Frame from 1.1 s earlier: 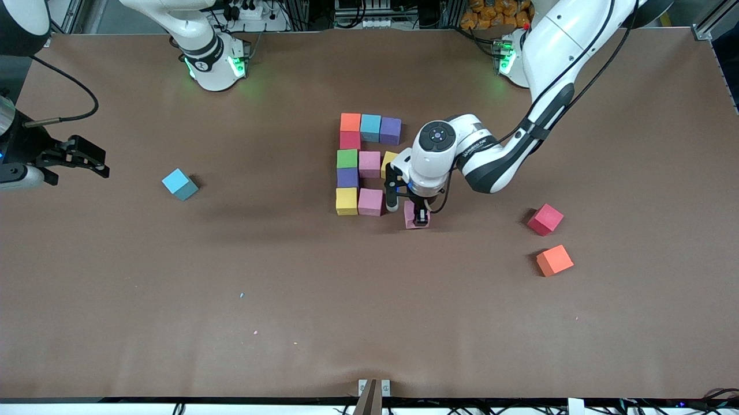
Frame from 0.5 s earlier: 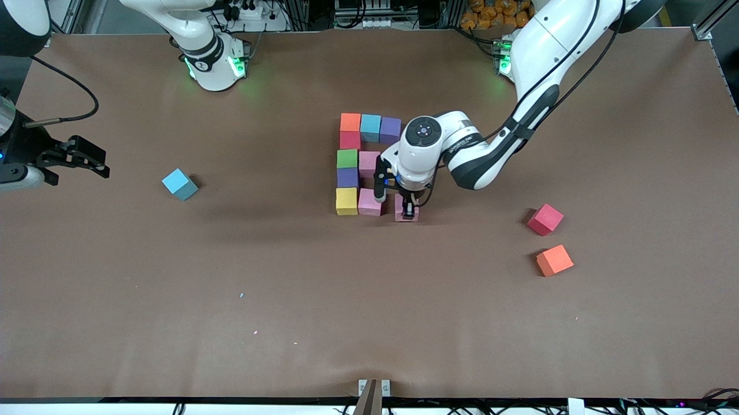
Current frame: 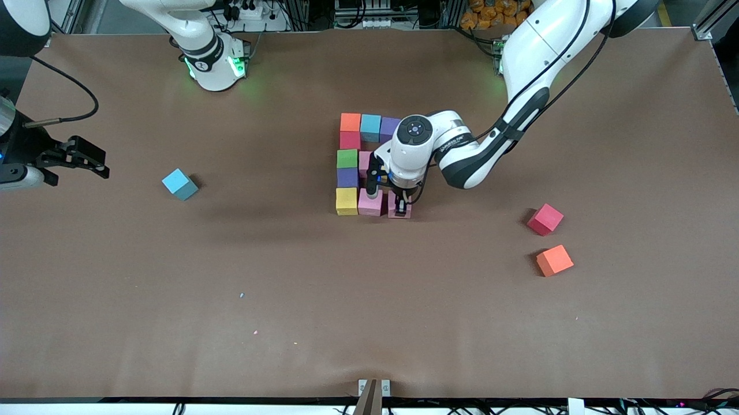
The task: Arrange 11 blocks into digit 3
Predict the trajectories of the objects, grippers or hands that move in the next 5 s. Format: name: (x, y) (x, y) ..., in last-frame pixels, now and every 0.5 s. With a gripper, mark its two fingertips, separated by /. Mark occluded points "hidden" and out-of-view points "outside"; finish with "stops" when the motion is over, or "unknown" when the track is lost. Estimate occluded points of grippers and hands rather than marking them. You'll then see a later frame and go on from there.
robot's left gripper: (399, 197)/(399, 213) (397, 200)/(396, 216) (393, 197)/(392, 213) (394, 198)/(392, 214) (389, 195)/(387, 211) (391, 192)/(389, 219) (395, 188)/(398, 217) (423, 195)/(437, 227) (478, 205)/(506, 237) (519, 196)/(561, 220) (575, 191)/(621, 206)

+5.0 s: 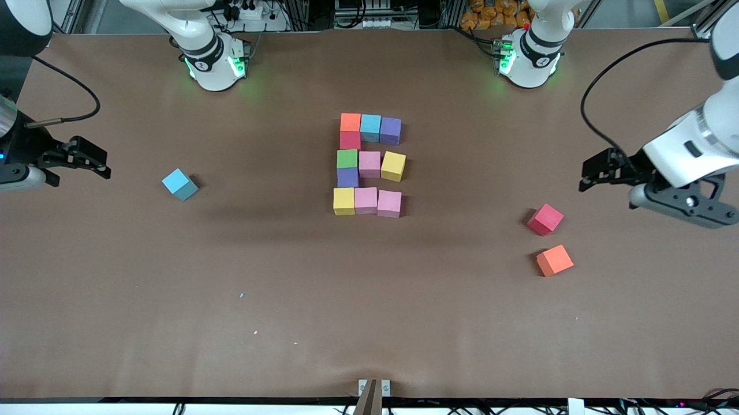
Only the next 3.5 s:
robot's left gripper: (579, 190)/(625, 205) (615, 179)/(663, 189) (625, 172)/(677, 178) (626, 160)/(678, 164) (640, 146)/(691, 148) (642, 136)/(694, 137) stops

